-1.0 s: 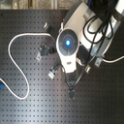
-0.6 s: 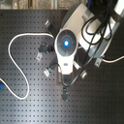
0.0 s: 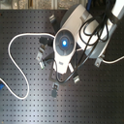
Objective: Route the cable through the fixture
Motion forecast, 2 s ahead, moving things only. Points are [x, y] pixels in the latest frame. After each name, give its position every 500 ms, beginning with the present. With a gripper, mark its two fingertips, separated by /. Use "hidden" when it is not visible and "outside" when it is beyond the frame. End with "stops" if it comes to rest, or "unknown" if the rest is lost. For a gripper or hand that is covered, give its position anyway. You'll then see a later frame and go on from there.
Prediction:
robot gripper: [63, 52]/[65, 51] [62, 53]/[65, 52] [62, 54]/[65, 53] [59, 52]/[63, 52] [57, 51]/[60, 51]

